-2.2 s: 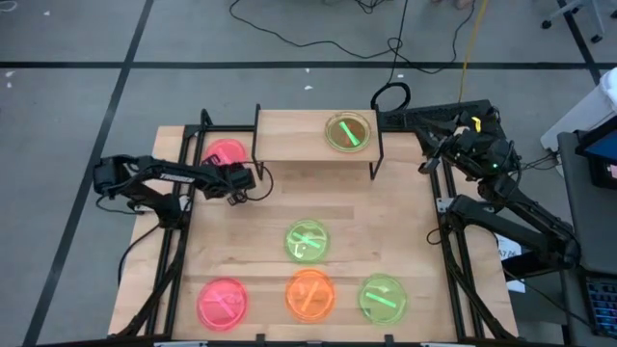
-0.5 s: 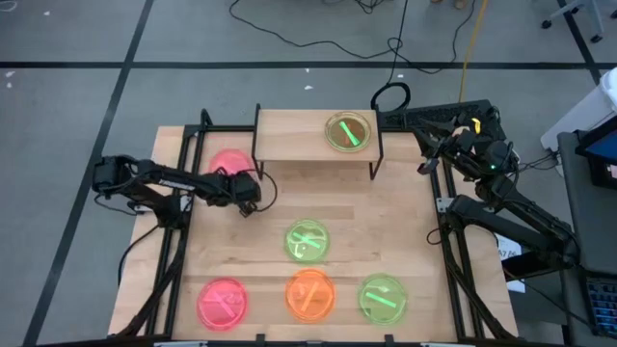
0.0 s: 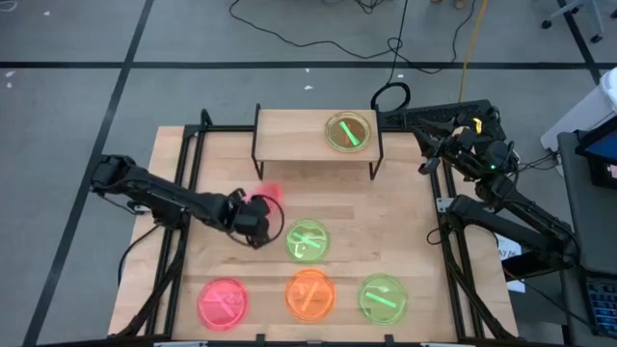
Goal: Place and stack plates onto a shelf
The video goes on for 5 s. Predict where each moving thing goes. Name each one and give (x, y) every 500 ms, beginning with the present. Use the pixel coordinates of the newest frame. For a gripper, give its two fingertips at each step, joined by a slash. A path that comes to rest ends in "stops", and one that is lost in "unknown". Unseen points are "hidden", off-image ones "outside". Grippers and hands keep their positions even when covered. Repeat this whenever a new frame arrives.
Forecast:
pink plastic plate: (266, 200) (299, 180) (326, 145) (341, 127) (346, 128) stops
robot's left gripper: (262, 216)/(262, 216) (293, 209)/(293, 209) (305, 159)/(305, 159) (322, 144)/(322, 144) (329, 144)/(329, 144) (329, 139)/(329, 142) (305, 131)/(306, 135) (292, 165)/(293, 169) (275, 175)/(276, 179) stops
robot's right gripper: (412, 126)/(417, 119) (412, 126)/(417, 119) (437, 120)/(442, 112) (440, 120)/(445, 112) (437, 121)/(442, 113) (435, 122)/(439, 114) (403, 133)/(406, 125) (371, 162)/(372, 154) (352, 191)/(351, 183) (336, 213)/(334, 206) (329, 223)/(328, 214)

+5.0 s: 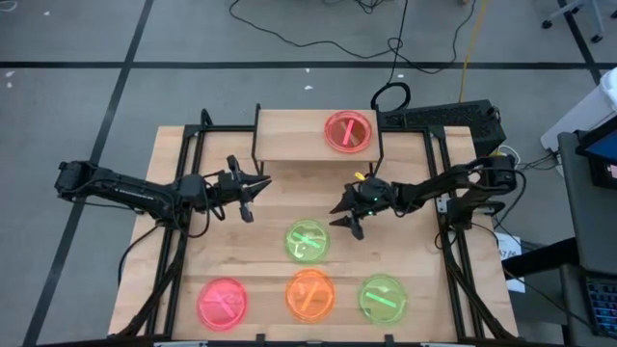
green plastic plate: (308, 241) (308, 241) (307, 242) (307, 242) (310, 236) (314, 230) (314, 204) (305, 154) (297, 135) (296, 140) (298, 145)
robot's right gripper: (329, 223)/(328, 214) (323, 229)/(323, 219) (321, 234)/(321, 223) (323, 234)/(324, 224) (324, 230)/(324, 230) (319, 221)/(319, 221) (321, 180)/(321, 180) (317, 127)/(317, 127) (309, 109)/(309, 109) (307, 107)/(307, 107) (305, 126)/(305, 126)

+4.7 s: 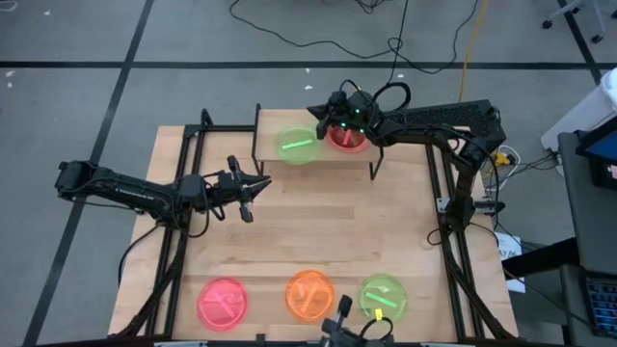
robot's left gripper: (270, 177)/(272, 181) (271, 177)/(272, 181) (270, 177)/(271, 181) (270, 176)/(271, 179) (275, 162)/(277, 165) (299, 168)/(300, 171) (303, 170)/(304, 174) (301, 165)/(302, 169) (298, 158)/(300, 162) (296, 159)/(297, 163) (278, 191)/(278, 194)
robot's right gripper: (308, 107)/(308, 107) (304, 128)/(304, 128) (311, 131)/(311, 131) (309, 115)/(309, 115) (332, 104)/(332, 104) (385, 111)/(385, 111) (391, 119)/(391, 119) (390, 120)/(390, 120) stops

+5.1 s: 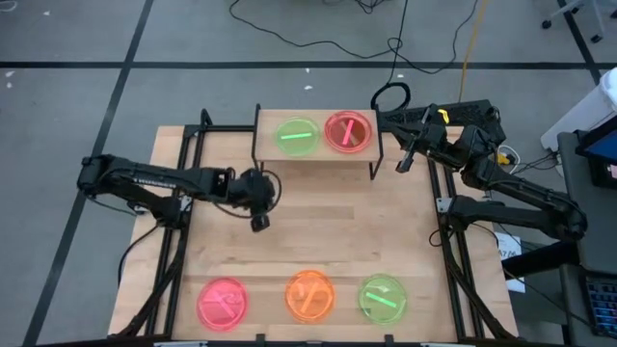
pink plastic plate: (222, 304) (222, 304) (222, 304) (222, 304) (222, 304) (222, 306) (226, 310) (239, 296) (255, 256) (272, 202) (288, 147)
robot's left gripper: (274, 200)/(275, 204) (253, 234)/(254, 237) (233, 256)/(233, 259) (231, 270)/(232, 273) (227, 278)/(227, 281) (230, 281)/(230, 284) (228, 285)/(228, 286) (237, 276)/(237, 276) (252, 245)/(252, 245) (269, 174)/(269, 174) (265, 141)/(265, 141)

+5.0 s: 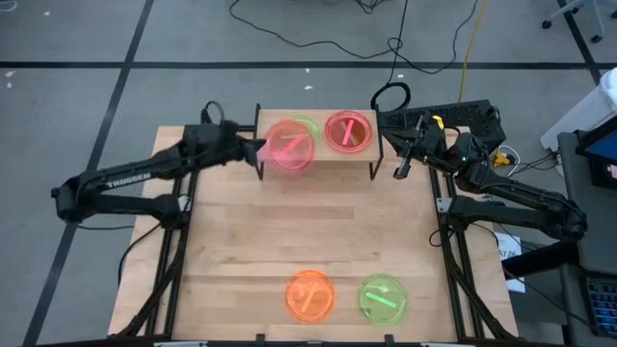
pink plastic plate: (288, 147) (299, 126) (297, 126) (299, 136) stops
robot's left gripper: (265, 141)/(265, 141) (276, 119)/(276, 119) (274, 119)/(275, 119) (274, 120)/(276, 121) (286, 127)/(288, 128) (300, 170)/(300, 170) (301, 193)/(301, 194) (298, 200)/(298, 200) stops
robot's right gripper: (383, 130)/(383, 130) (383, 130)/(383, 130) (383, 131)/(383, 131) (383, 131)/(383, 131) (382, 132)/(382, 132) (373, 156)/(373, 156) (370, 190)/(370, 190) (377, 226)/(377, 226) (381, 249)/(380, 247) (384, 265)/(382, 259) (382, 276)/(380, 270)

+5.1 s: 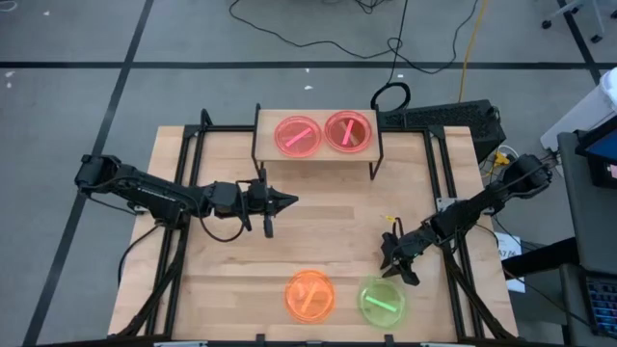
green plastic plate: (382, 303) (382, 304) (382, 304) (388, 302) (366, 271) (337, 215) (319, 157) (296, 130) (297, 133) stops
robot's left gripper: (298, 198)/(298, 199) (298, 198)/(298, 199) (298, 198)/(298, 199) (298, 198)/(298, 199) (298, 198)/(298, 199) (295, 184)/(296, 185) (283, 167)/(283, 168) (284, 171)/(285, 172) (285, 173)/(286, 174) stops
robot's right gripper: (382, 277)/(379, 271) (382, 278)/(380, 272) (382, 280)/(380, 274) (381, 276)/(380, 276) (366, 254)/(366, 254) (347, 191)/(347, 191) (333, 134)/(333, 134) (311, 107)/(311, 107) stops

